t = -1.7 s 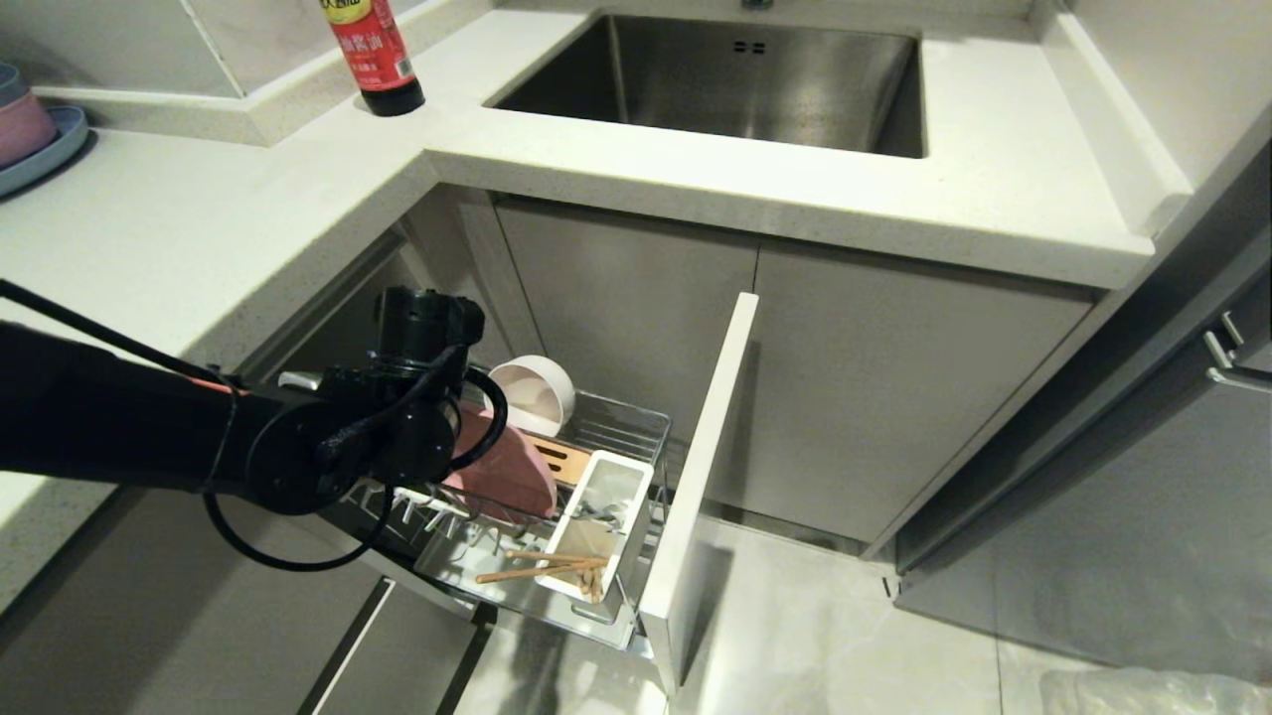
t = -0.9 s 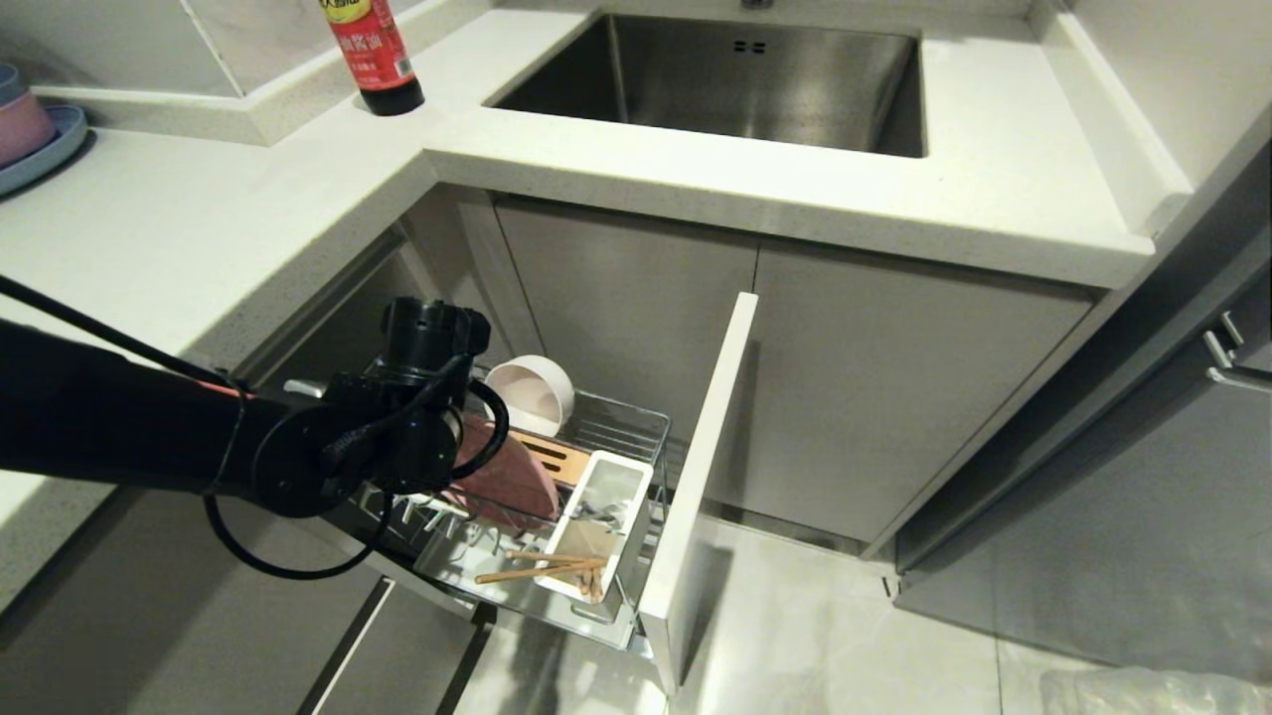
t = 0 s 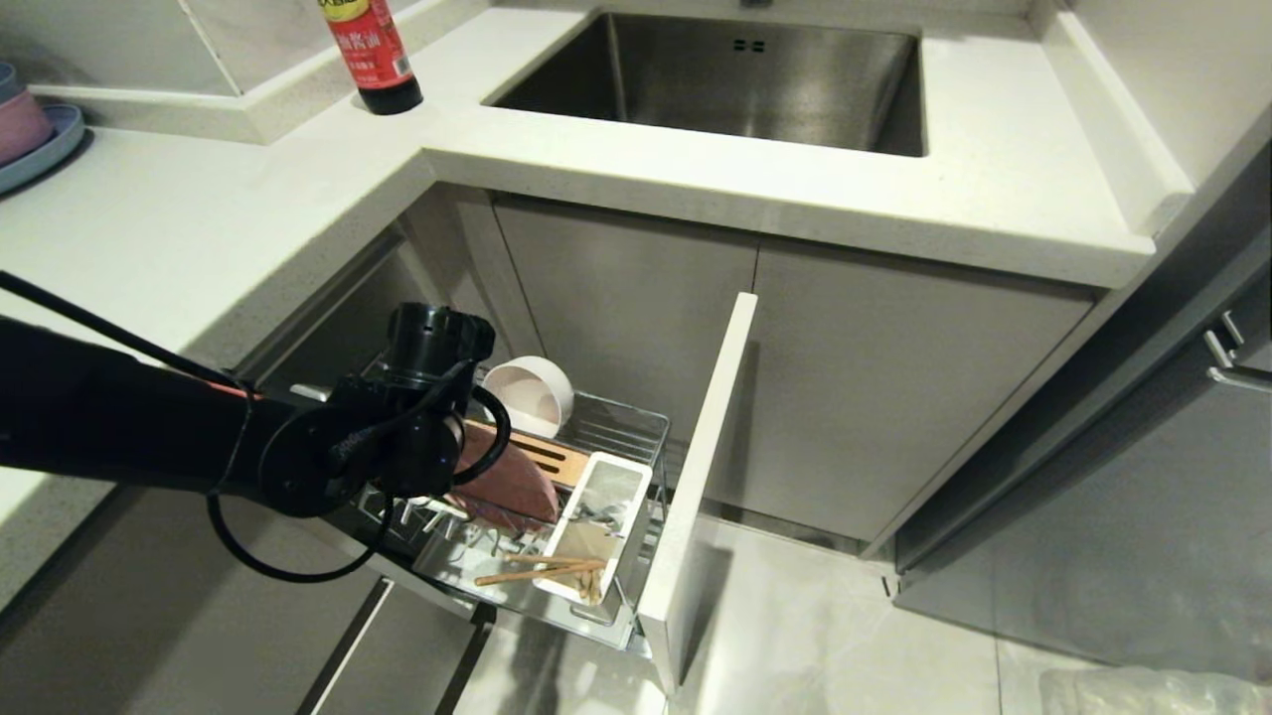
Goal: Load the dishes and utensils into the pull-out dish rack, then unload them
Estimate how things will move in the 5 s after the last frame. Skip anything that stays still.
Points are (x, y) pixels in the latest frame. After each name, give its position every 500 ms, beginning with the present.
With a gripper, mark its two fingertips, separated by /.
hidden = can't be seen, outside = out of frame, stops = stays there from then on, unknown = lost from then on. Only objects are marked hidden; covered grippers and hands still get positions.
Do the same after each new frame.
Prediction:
robot's left gripper: (426, 430)/(431, 413) (414, 459)/(435, 394) (397, 468)/(429, 381) (384, 420)/(399, 383) (343, 318)/(344, 316) outside/(0, 61) outside outside outside outside outside

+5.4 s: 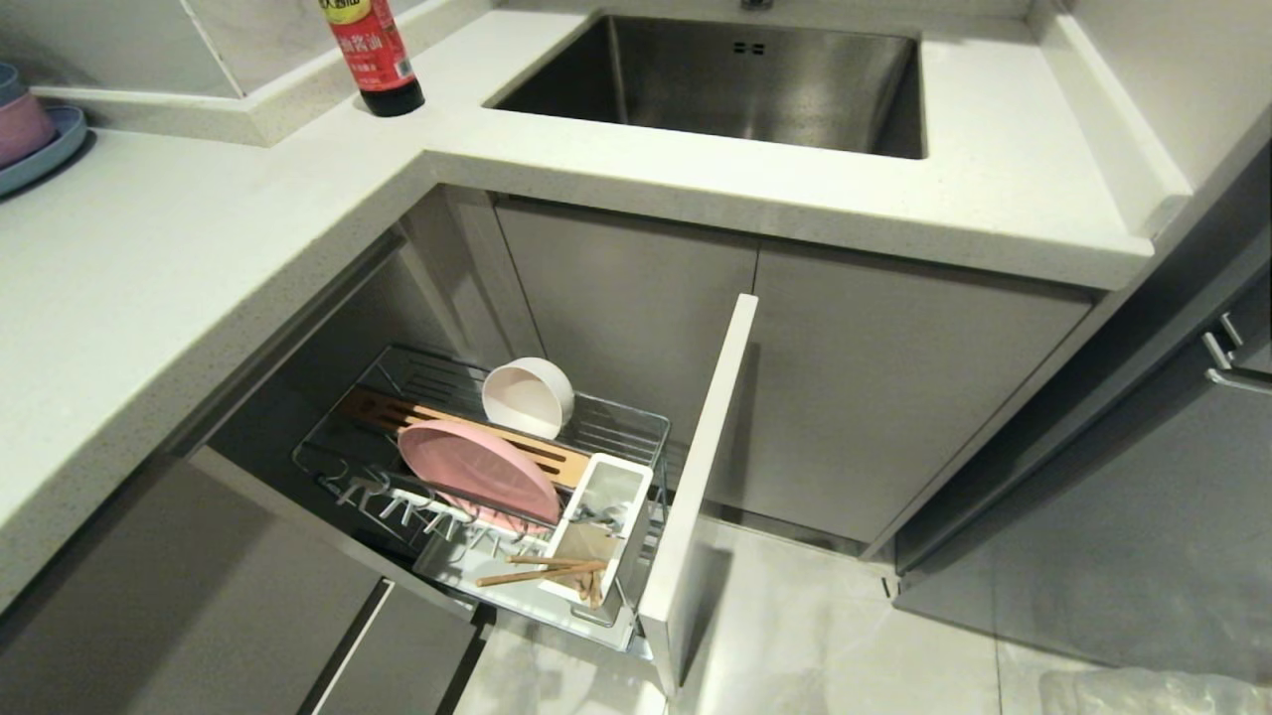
robot's left gripper: outside outside outside outside (190, 220)/(191, 217) (318, 379)/(319, 377) (377, 445)/(402, 408) (394, 508)/(449, 425) (412, 530)/(471, 441) (424, 529)/(483, 440) (438, 522)/(493, 438)

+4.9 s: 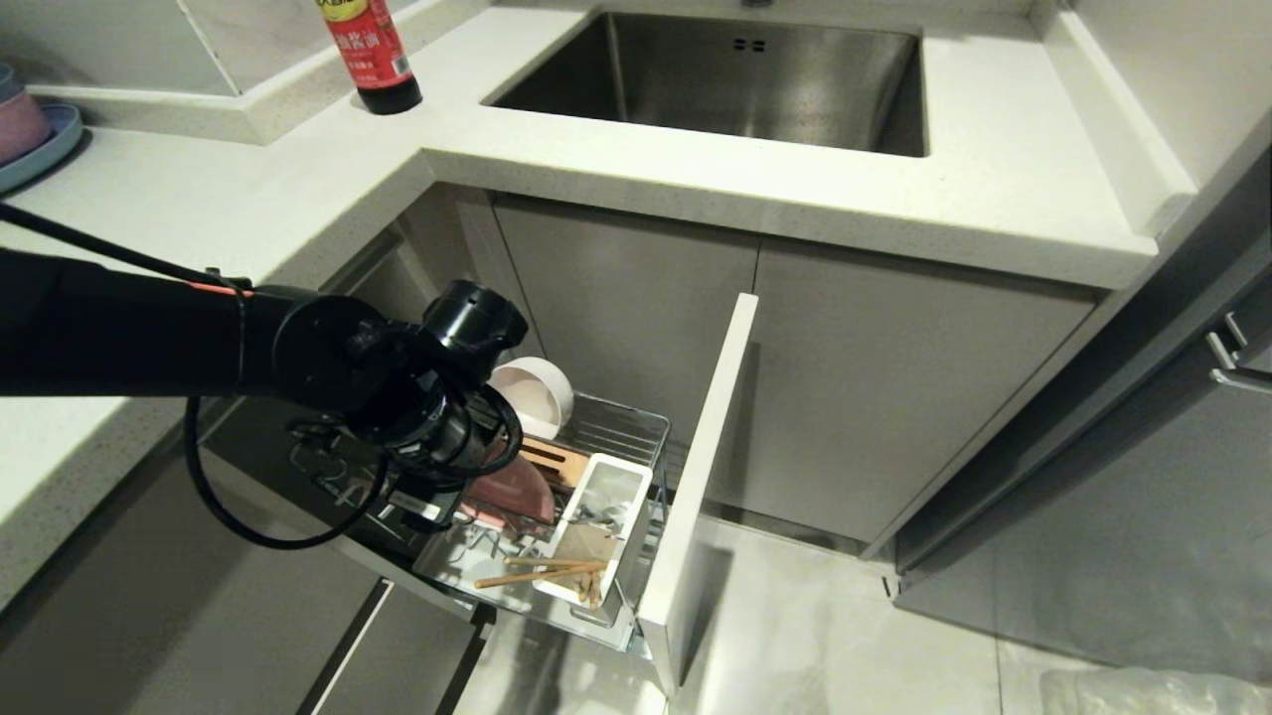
pink plate: (477, 475) (471, 475) (465, 467) (450, 446) (445, 377) (289, 208) (65, 231) hidden hidden hidden hidden
robot's left gripper: (434, 524)/(492, 436) (455, 496)/(483, 454) (463, 469)/(471, 456) (451, 419)/(459, 406) (454, 320)/(460, 310) (289, 124)/(299, 111) (16, 93)/(34, 87) outside outside outside outside

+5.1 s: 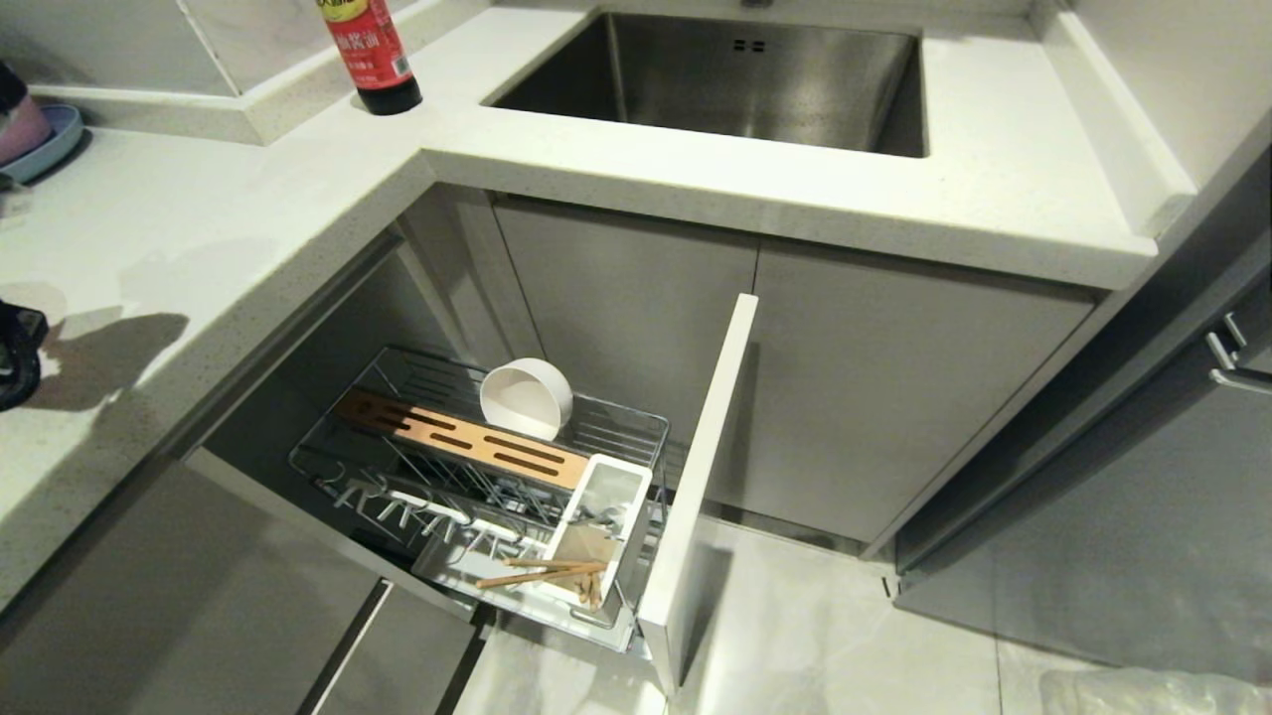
robot's left gripper: outside outside outside outside outside (235, 361)/(237, 359) (367, 407)/(401, 380) (433, 425)/(496, 371) (467, 425)/(532, 369) (480, 424)/(546, 372) (486, 415)/(553, 364)

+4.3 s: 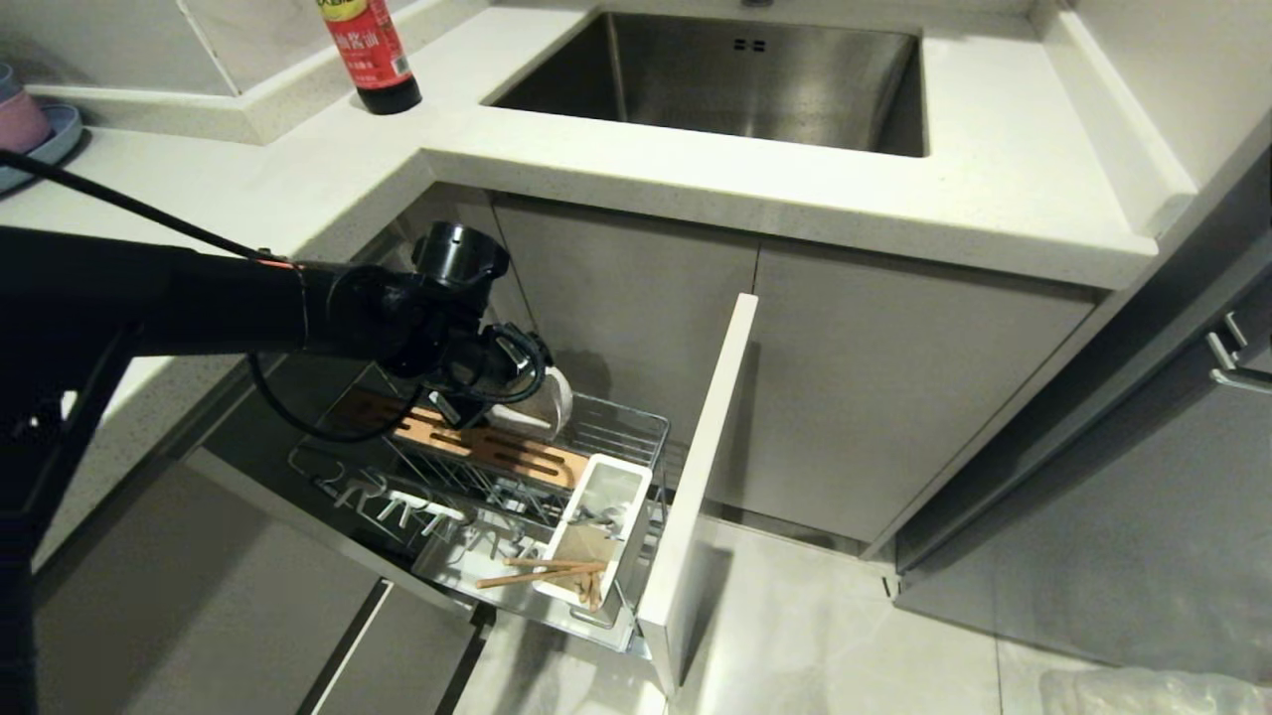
white bowl: (527, 397) (526, 398) (525, 399) (519, 397) (505, 397) (493, 377) (375, 311) (164, 218) (4, 153) hidden hidden
robot's left gripper: (475, 422)/(541, 369) (482, 419)/(549, 369) (491, 409)/(556, 357) (517, 392)/(540, 375) (537, 382)/(538, 381) (527, 347)/(528, 346) (521, 328)/(522, 327) (331, 207)/(333, 205) outside outside outside

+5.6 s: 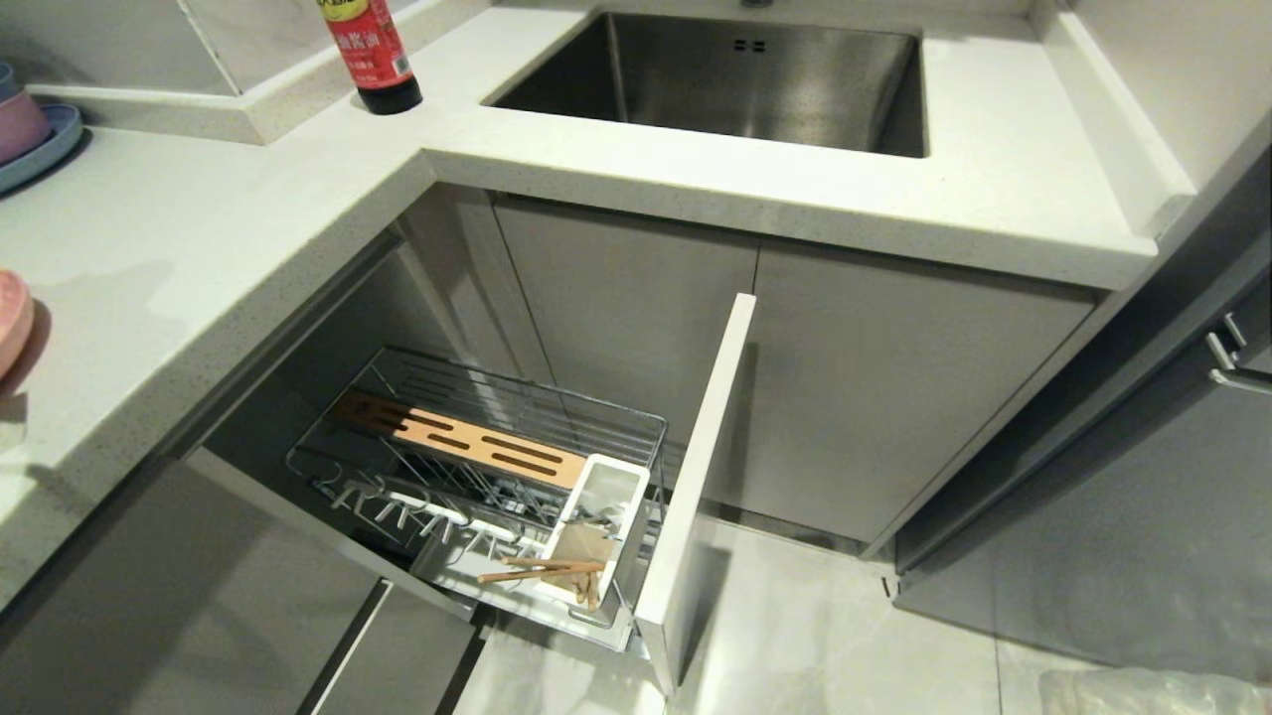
robot's left gripper: outside outside outside outside outside outside (3, 249)/(5, 248) (316, 373)/(318, 372) (448, 456)/(450, 455) (513, 463)/(515, 462) (525, 486)/(526, 485)

